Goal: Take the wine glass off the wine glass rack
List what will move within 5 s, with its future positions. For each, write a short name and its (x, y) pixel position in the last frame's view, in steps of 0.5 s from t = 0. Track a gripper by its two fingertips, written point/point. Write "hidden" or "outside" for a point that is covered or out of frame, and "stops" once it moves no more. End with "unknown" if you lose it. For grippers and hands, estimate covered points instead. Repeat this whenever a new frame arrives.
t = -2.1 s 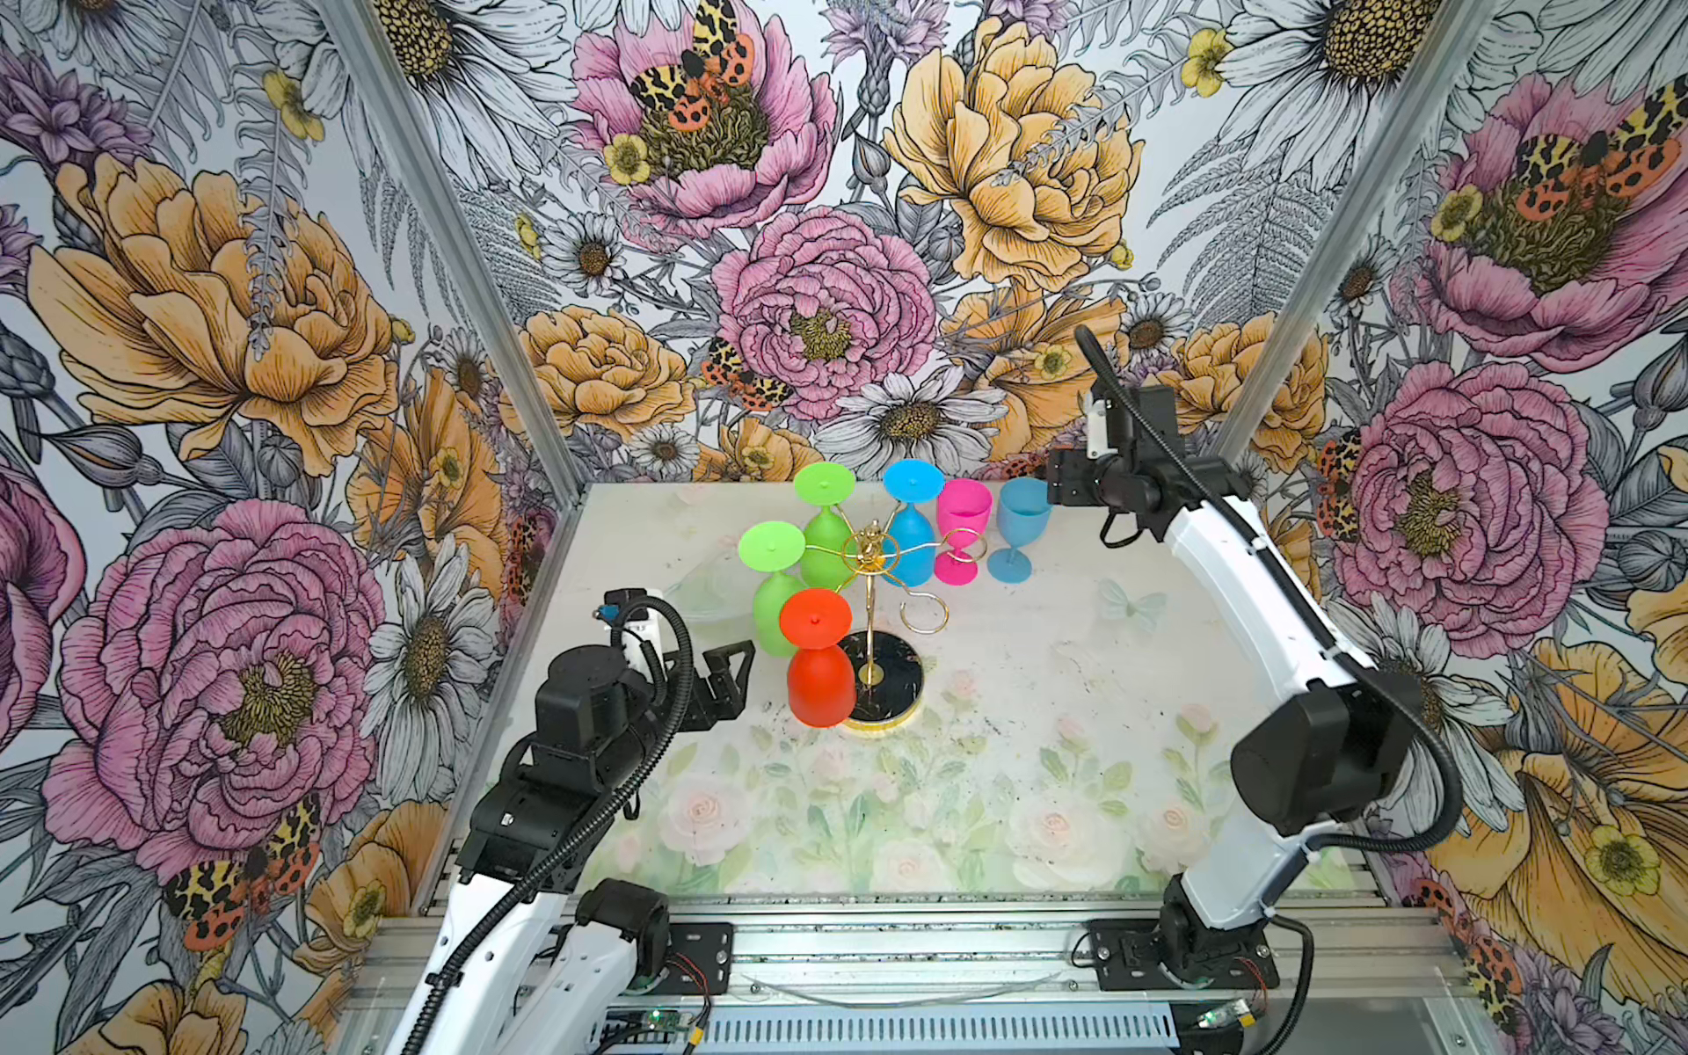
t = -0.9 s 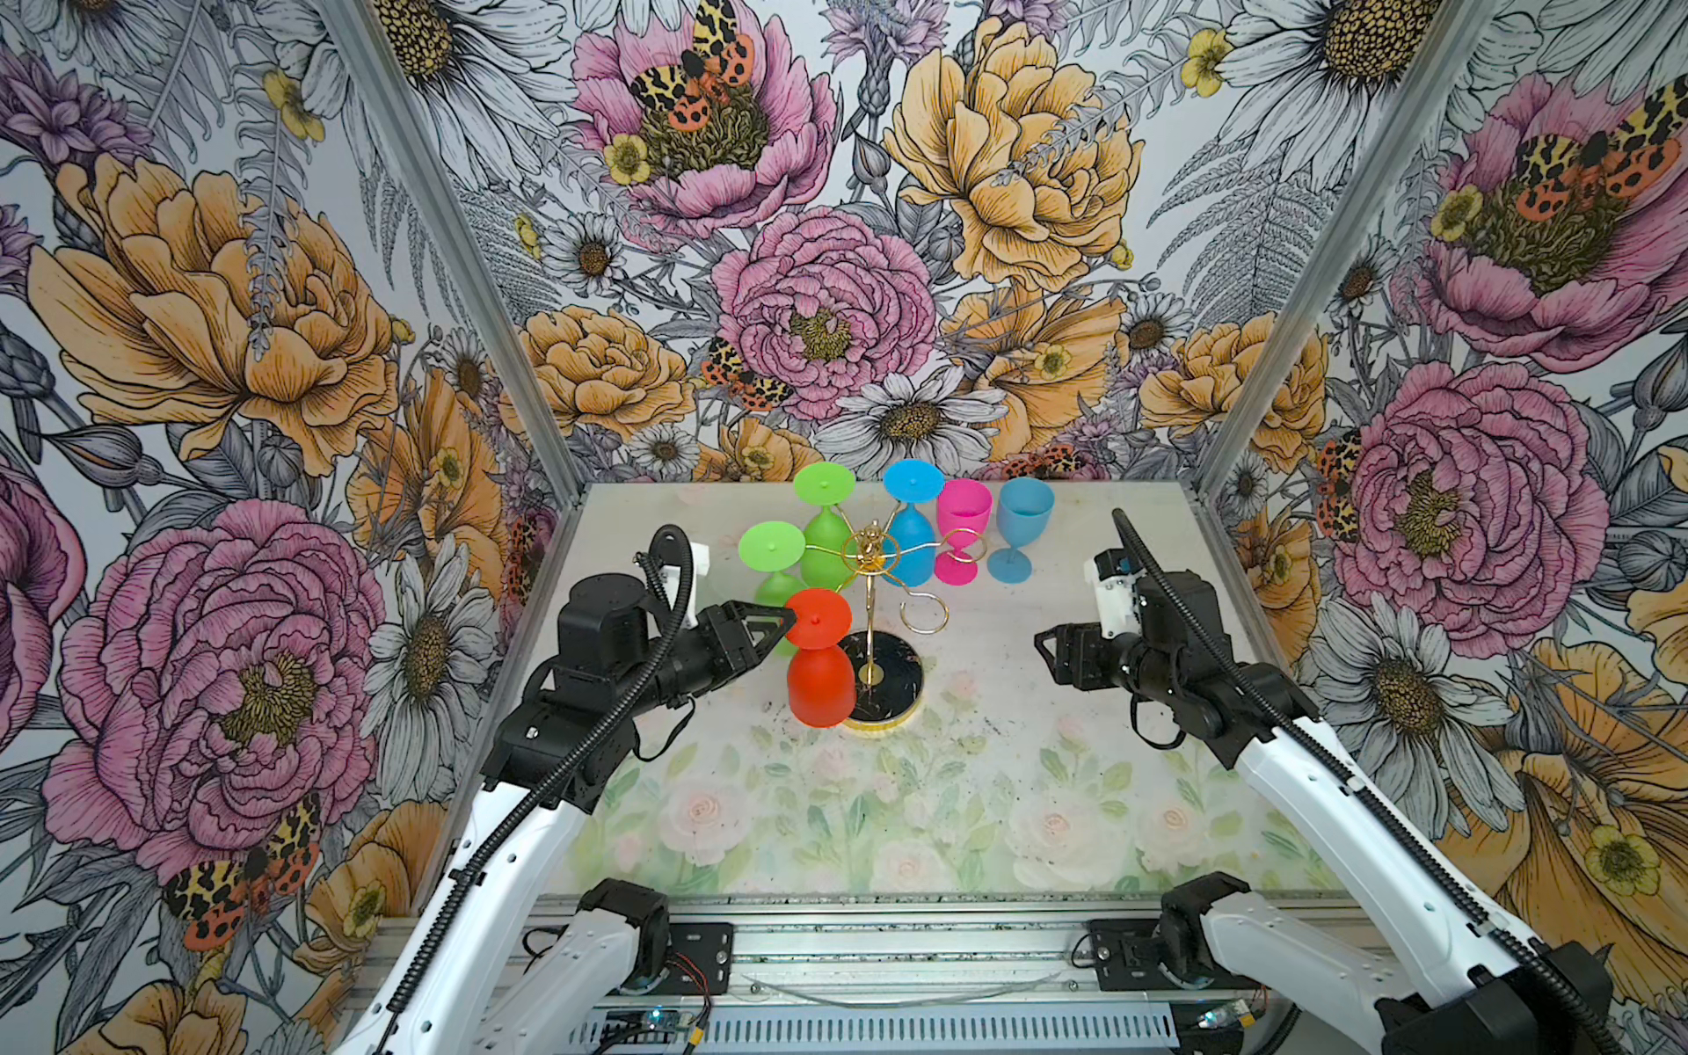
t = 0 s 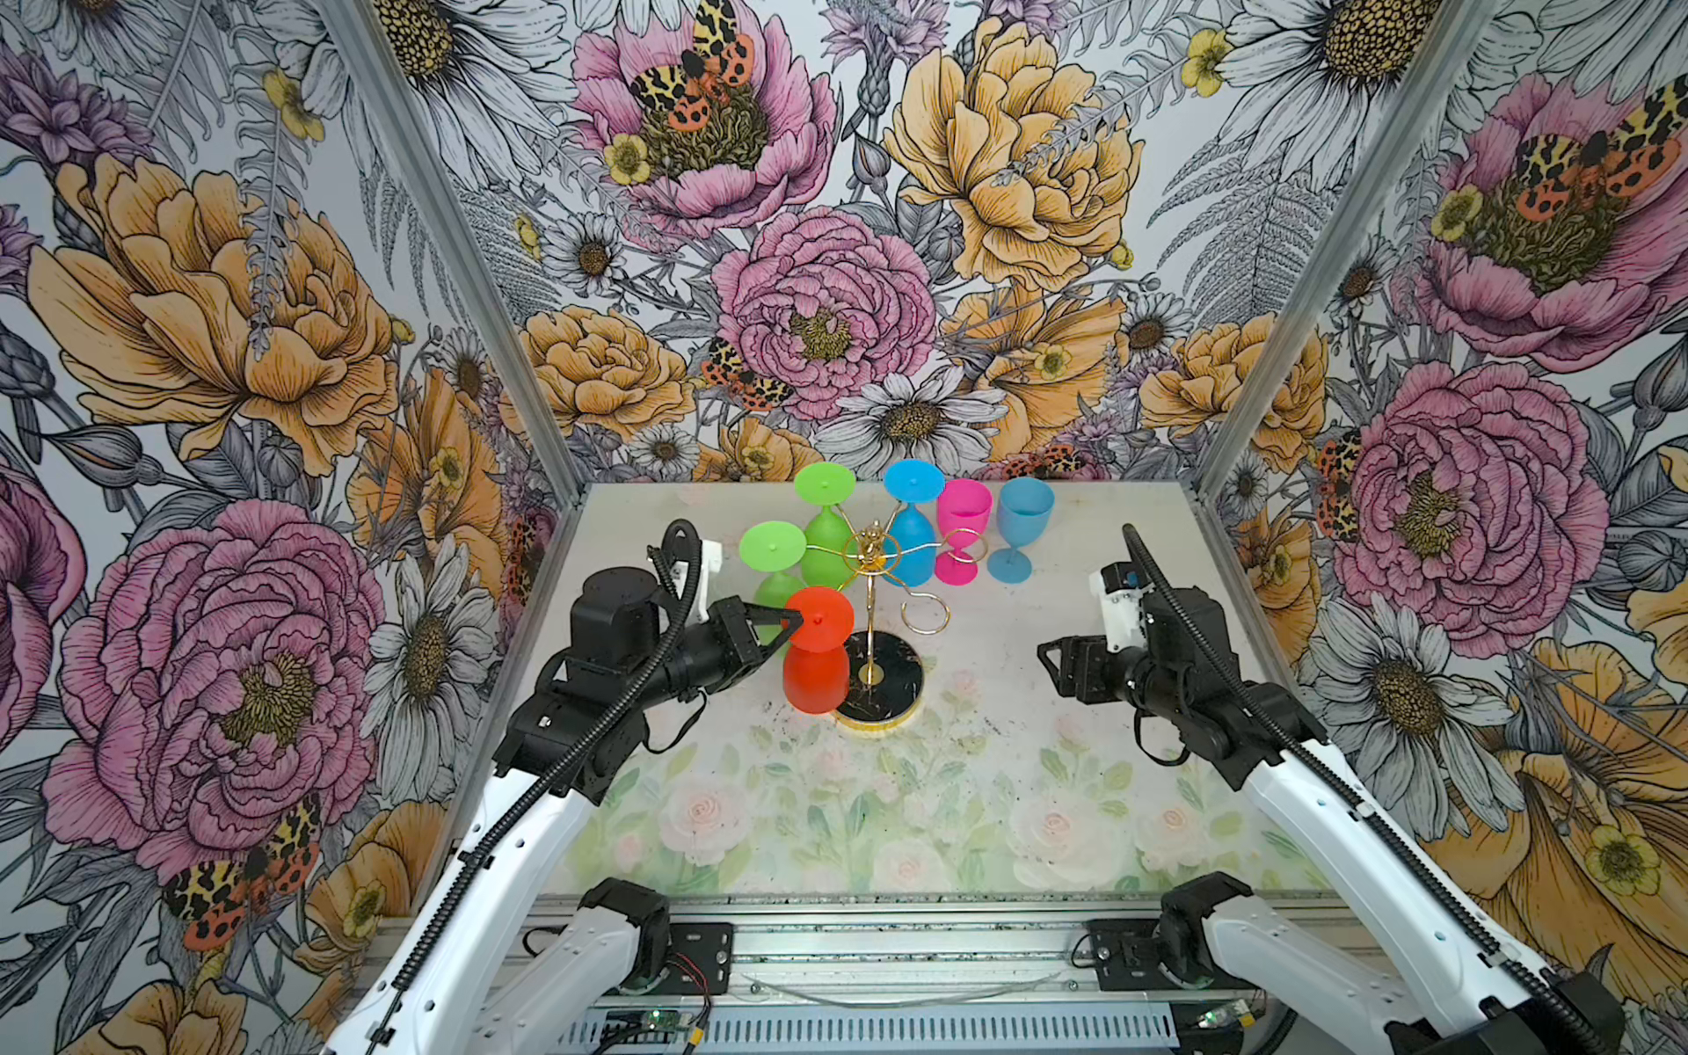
red wine glass: (818, 654) (805, 654) (805, 646) (818, 642) (824, 634) (821, 623) (810, 613) (790, 624) (783, 650) (818, 694) (886, 735)
robot's left gripper: (797, 622)/(801, 618) (798, 623)/(801, 621) (801, 620)/(802, 619) (811, 612)/(811, 611) (820, 595)/(821, 593) (809, 585)/(810, 583) (797, 575)/(798, 573) (773, 586)/(774, 584) (756, 621)/(757, 619) (791, 676)/(792, 675) (904, 768)/(905, 769)
robot's right gripper: (1040, 650)/(1087, 647) (1039, 653)/(1086, 650) (1039, 654)/(1086, 651) (1039, 654)/(1086, 652) (1039, 656)/(1085, 653) (1039, 657)/(1085, 655) (1039, 659)/(1085, 657) (1039, 660)/(1085, 658) (1037, 661)/(1082, 659) (1028, 666)/(1072, 665) (1020, 678)/(1063, 679)

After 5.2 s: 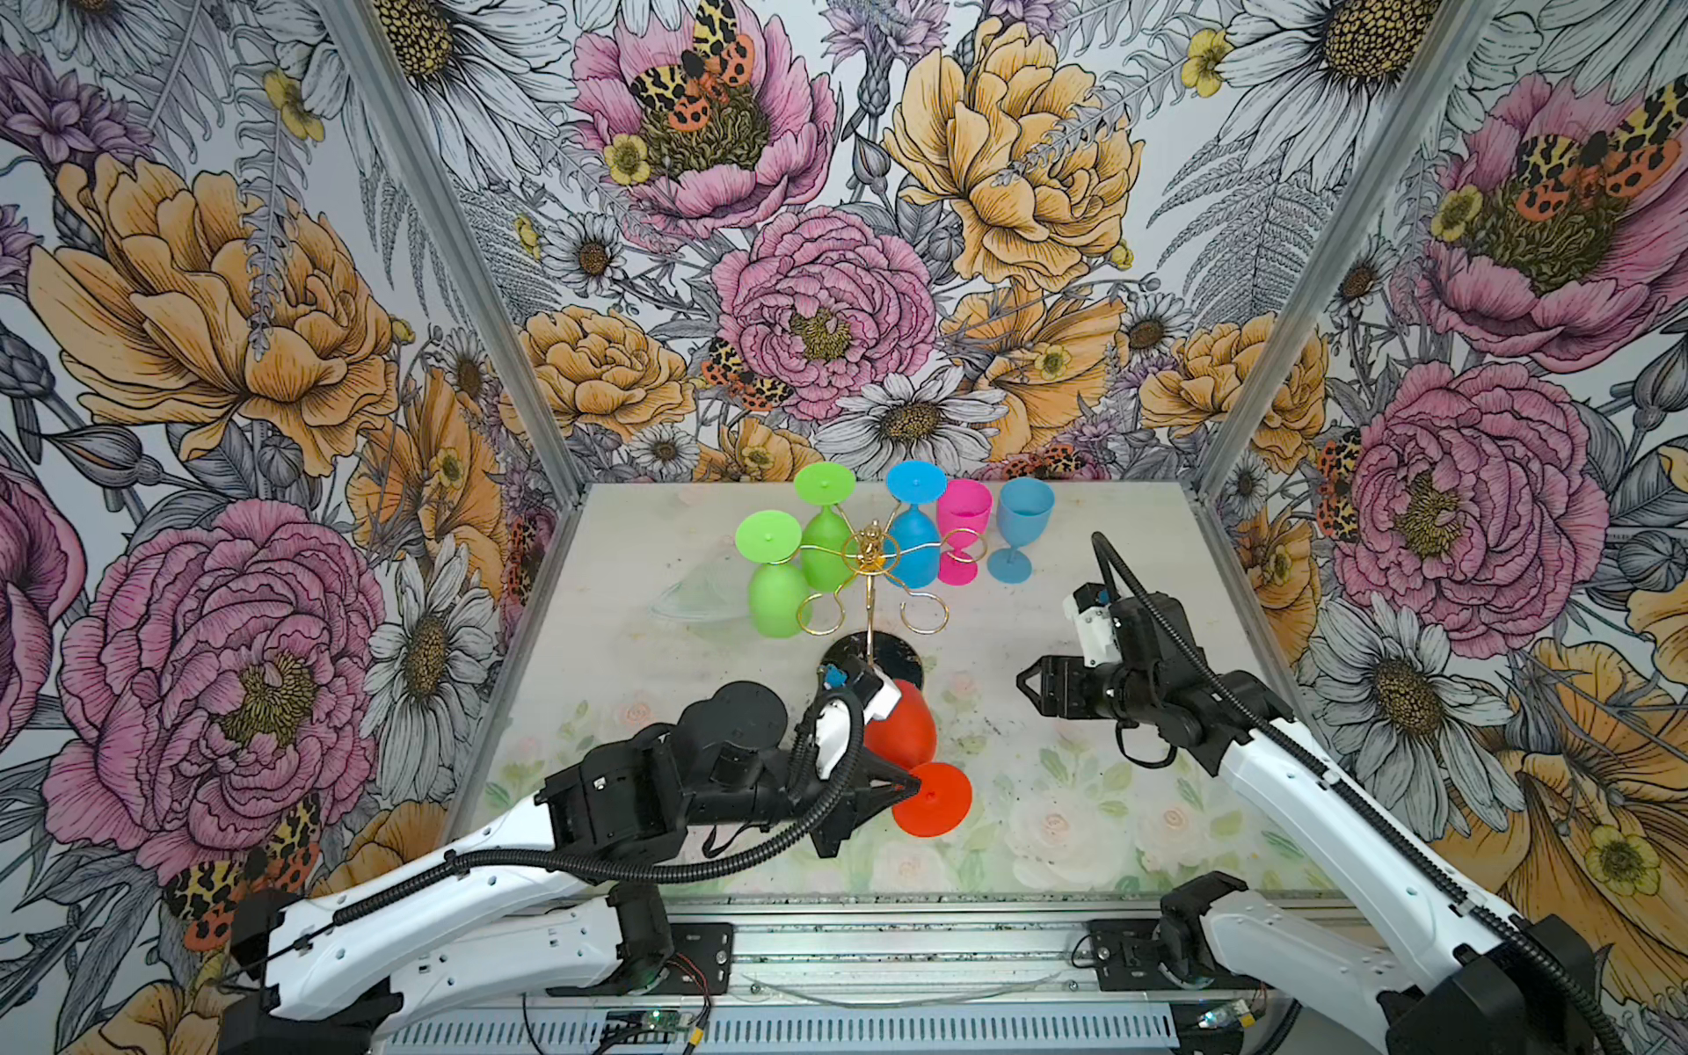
red wine glass: (913, 752) (920, 746) (913, 738) (915, 725) (916, 720) (920, 716) (944, 691) (983, 642) (986, 605) (977, 581) (972, 575)
robot's left gripper: (914, 782)/(916, 785) (919, 834)/(920, 838) (894, 826)/(893, 829) (886, 804)/(885, 806) (880, 794)/(879, 796) (879, 790)/(875, 795) (870, 759)/(871, 795) (768, 655)/(822, 700) (687, 631)/(748, 647) (660, 622)/(716, 620) (665, 620)/(718, 618)
robot's right gripper: (1018, 681)/(1061, 682) (1005, 676)/(1046, 676) (972, 659)/(1007, 656) (951, 673)/(981, 667) (951, 679)/(964, 677) (954, 682)/(955, 682) (984, 657)/(985, 657) (1027, 616)/(1029, 616) (1020, 566)/(1021, 566) (1009, 549)/(1011, 549) (1002, 546)/(1004, 546)

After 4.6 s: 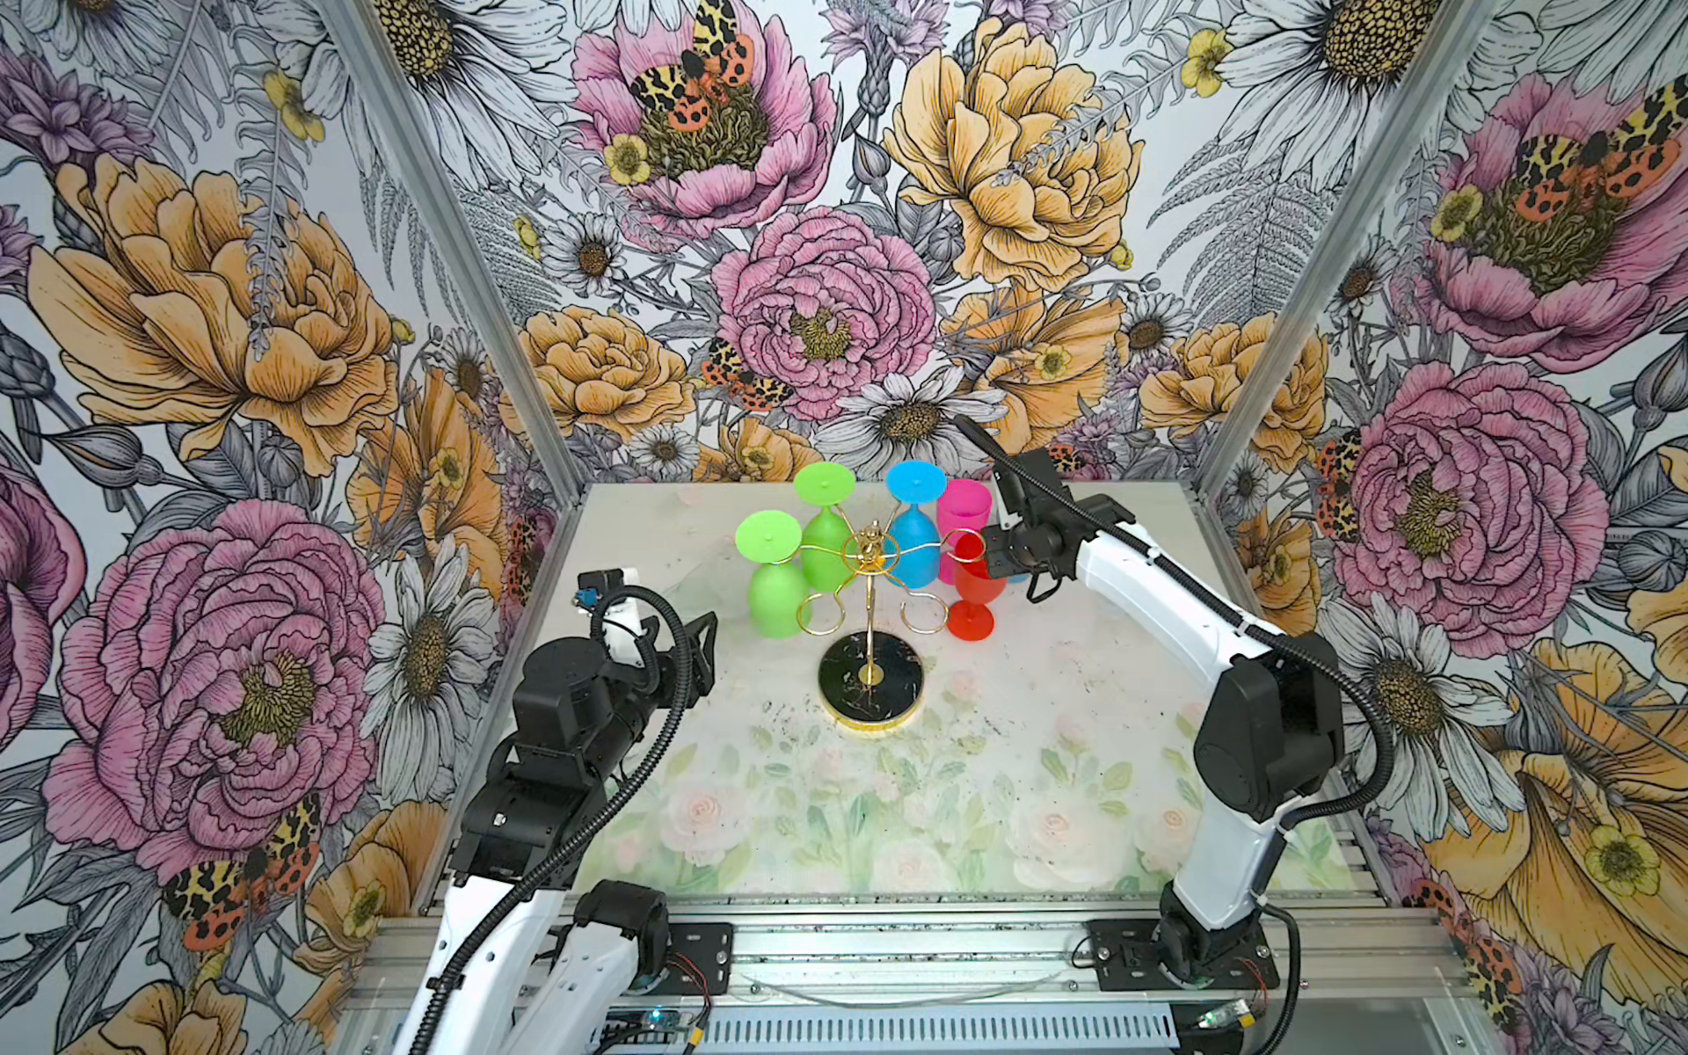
robot's left gripper: (660, 620)/(715, 618) (665, 620)/(718, 618) (670, 620)/(721, 618) (678, 621)/(729, 619) (678, 590)/(728, 584) (713, 555)/(747, 544) (743, 549)/(756, 541) (747, 541)/(752, 538) (757, 542)/(758, 541) (768, 540)/(769, 538) (786, 538)/(788, 536)
robot's right gripper: (1007, 549)/(1009, 549) (1002, 546)/(1003, 546) (995, 550)/(1000, 549) (984, 554)/(1004, 550) (1004, 538)/(1055, 531) (1020, 614)/(1070, 608) (1022, 640)/(1070, 633) (1023, 645)/(1070, 639) stops

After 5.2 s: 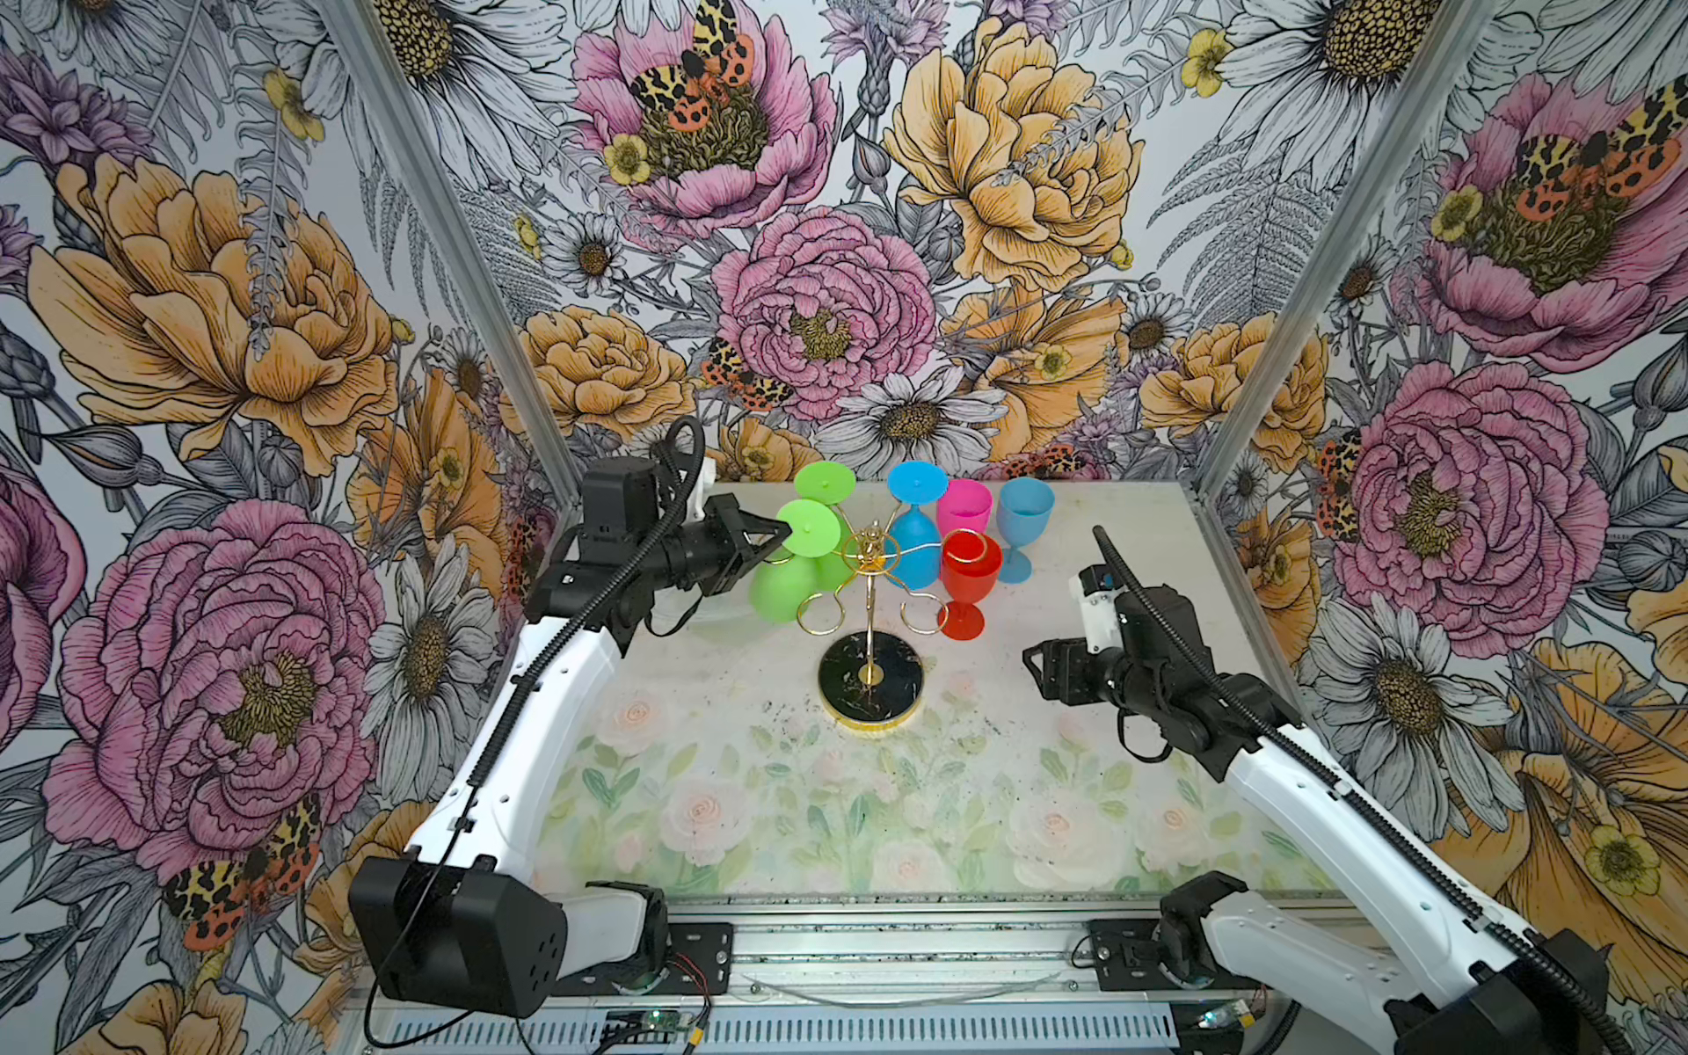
green wine glass: (794, 562) (772, 544) (697, 555) (686, 646) (768, 749) (852, 801) (921, 779) (935, 733) (927, 720) (922, 709) (931, 704)
robot's left gripper: (787, 531)/(789, 530) (765, 514)/(766, 512) (674, 521)/(675, 519) (682, 623)/(684, 622) (785, 740)/(787, 740) (855, 814)/(856, 815) (937, 831)/(938, 834) (922, 813)/(922, 816) (899, 809)/(898, 812) (888, 786)/(887, 787) (890, 774)/(888, 776)
robot's right gripper: (1025, 656)/(1073, 651) (1026, 658)/(1074, 654) (1025, 659)/(1072, 655) (1022, 662)/(1069, 658) (1017, 671)/(1063, 667) (1016, 688)/(1062, 685) (1007, 694)/(1050, 691) (1003, 675)/(1044, 674) (988, 648)/(1023, 648) (967, 660)/(998, 659) (965, 665)/(987, 664)

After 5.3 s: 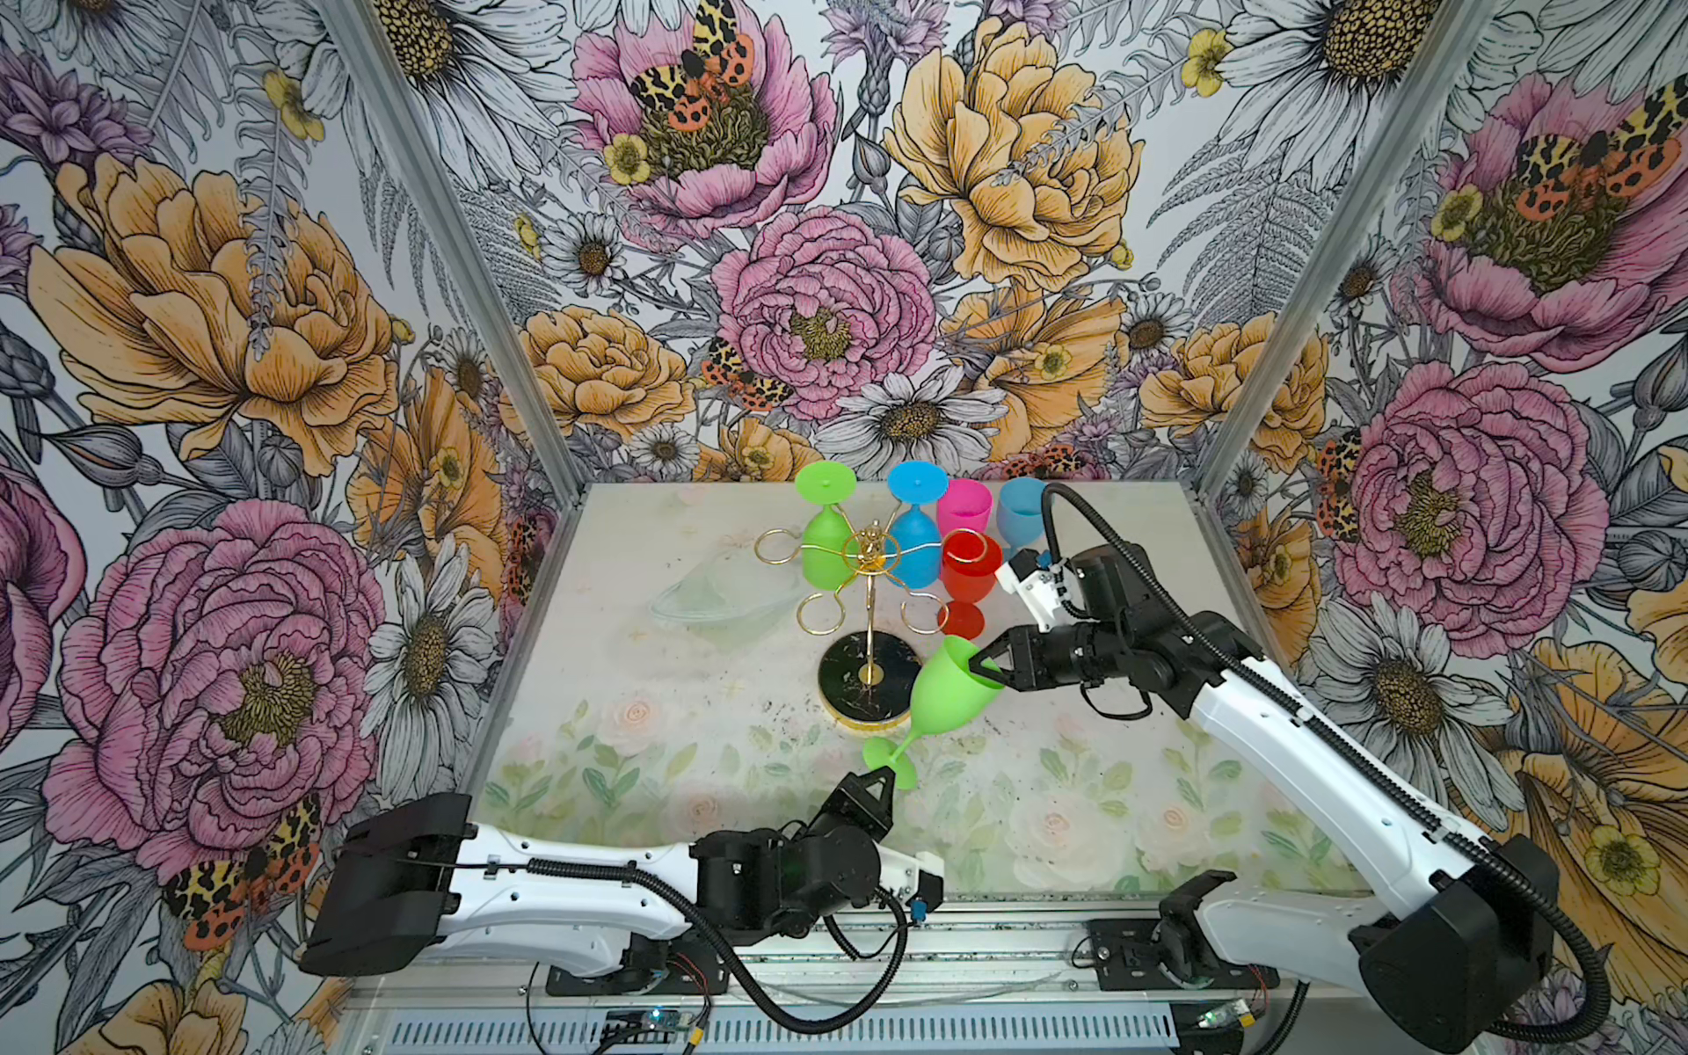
green wine glass: (936, 702) (934, 698) (969, 687) (1013, 672) (1042, 622) (1041, 583) (1031, 580) stops
robot's left gripper: (890, 770)/(889, 771) (887, 762)/(880, 772) (884, 745)/(879, 774) (784, 647)/(846, 703) (690, 644)/(770, 666) (662, 641)/(740, 644) stops
robot's right gripper: (970, 666)/(979, 666) (974, 667)/(976, 667) (992, 657)/(994, 657) (1055, 646)/(1057, 646) (1087, 600)/(1090, 600) (1077, 559)/(1079, 559) (1065, 559)/(1067, 558) (1059, 553)/(1061, 552) (1047, 554)/(1067, 553) (1047, 524)/(1081, 524) (987, 482)/(1019, 486)

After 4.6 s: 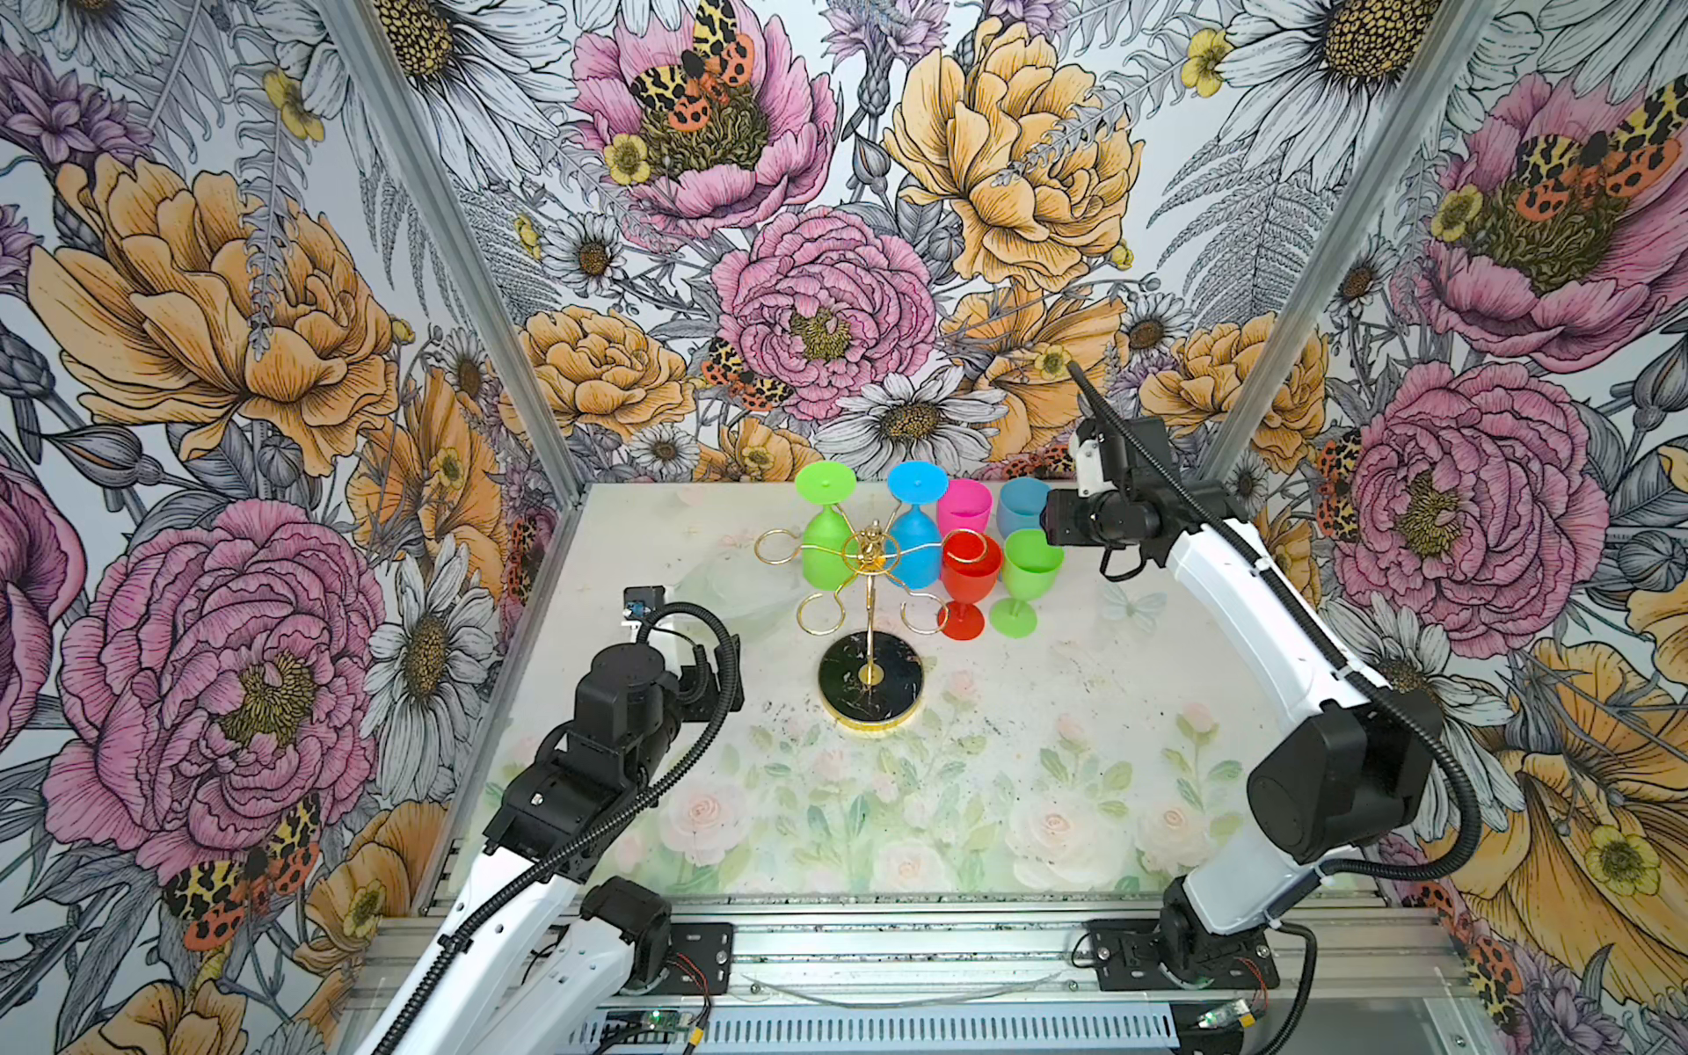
robot's right gripper: (1042, 519)/(1080, 519) (980, 478)/(1010, 483) (943, 480)/(965, 488) (933, 479)/(948, 487) (929, 477)/(936, 482) (927, 472)/(930, 474) (925, 467)/(926, 468) (923, 472)/(924, 473) (925, 484)/(925, 485) (929, 487)/(929, 488) (951, 489)/(952, 490)

